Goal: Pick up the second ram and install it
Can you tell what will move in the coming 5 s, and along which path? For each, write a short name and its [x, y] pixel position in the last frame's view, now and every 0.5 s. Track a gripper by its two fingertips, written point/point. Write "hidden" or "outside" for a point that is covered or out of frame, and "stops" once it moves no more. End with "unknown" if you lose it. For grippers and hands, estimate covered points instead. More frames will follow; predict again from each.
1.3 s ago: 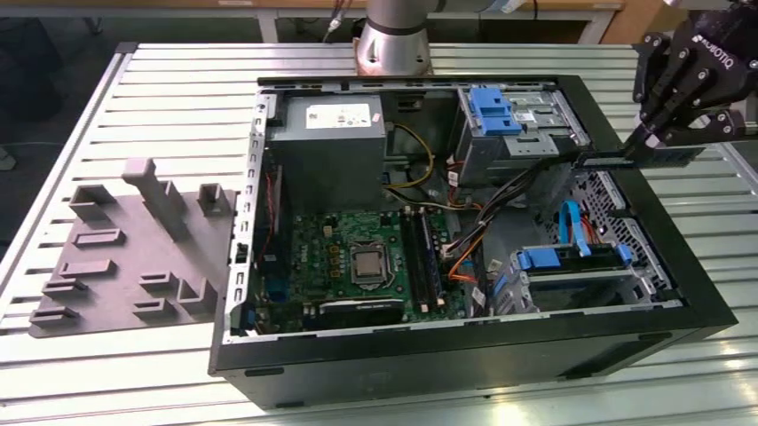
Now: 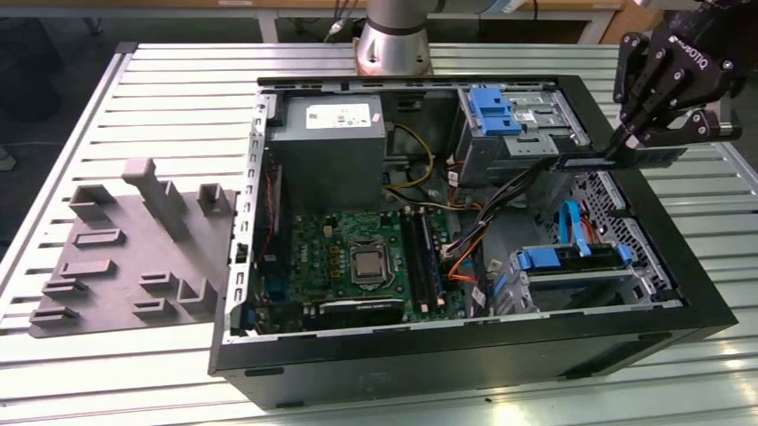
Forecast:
blue RAM stick: [621, 159] [607, 159] [593, 160] [579, 161] [565, 162] [549, 163] [536, 164] [523, 164] [510, 164] [501, 165] [491, 165]
gripper: [619, 156]/[619, 157] [606, 156]/[607, 157] [590, 157]/[591, 158] [577, 158]/[577, 159] [561, 158]/[562, 160] [544, 159]/[544, 160] [528, 160]/[529, 161] [516, 161]/[517, 162] [502, 162]/[502, 163] [486, 163]/[486, 164] [472, 164]/[473, 165]

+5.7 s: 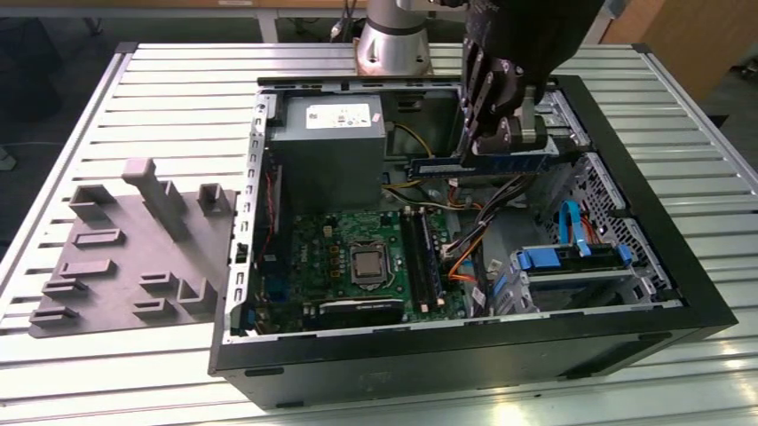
blue RAM stick: [477, 166] [471, 167] [468, 168] [465, 169] [465, 169] [465, 169] [465, 169] [459, 171] [450, 175] [441, 180] [436, 185]
gripper: [471, 164]/[471, 165] [463, 166]/[463, 167] [455, 168]/[455, 169] [455, 168]/[455, 169] [455, 168]/[455, 169] [455, 168]/[455, 169] [455, 168]/[455, 169] [449, 169]/[450, 170] [441, 174]/[441, 175] [433, 178]/[433, 179] [427, 183]/[428, 184]

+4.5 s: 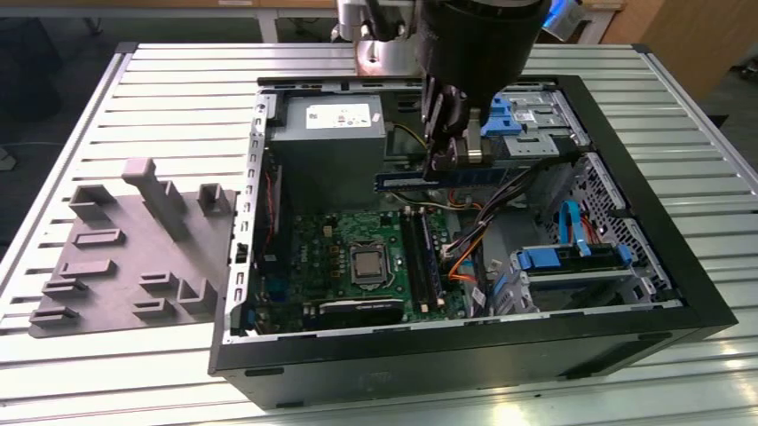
blue RAM stick: [441, 180] [436, 185] [432, 190] [427, 195] [423, 200] [418, 203] [414, 205] [412, 207] stops
gripper: [433, 178]/[433, 179] [427, 183]/[428, 184] [423, 188]/[423, 190] [418, 194]/[418, 195] [415, 199]/[415, 200] [410, 202]/[410, 204] [404, 206]/[404, 207] stops

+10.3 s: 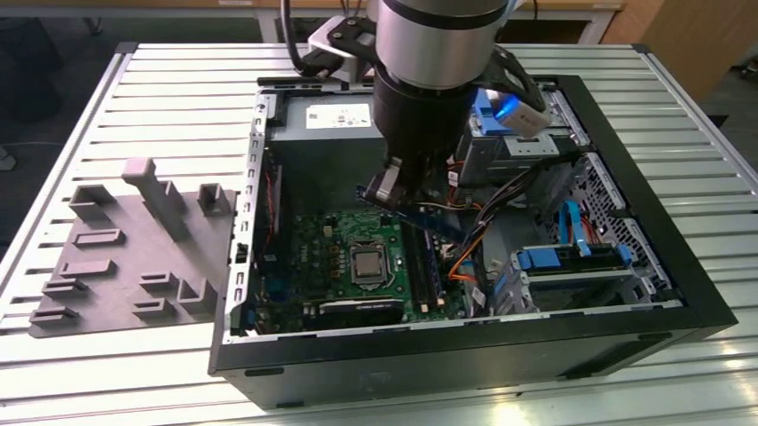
blue RAM stick: [411, 215] [412, 217] [412, 217] [413, 219] [413, 220] [414, 222] [415, 224] [416, 227] [416, 230] stops

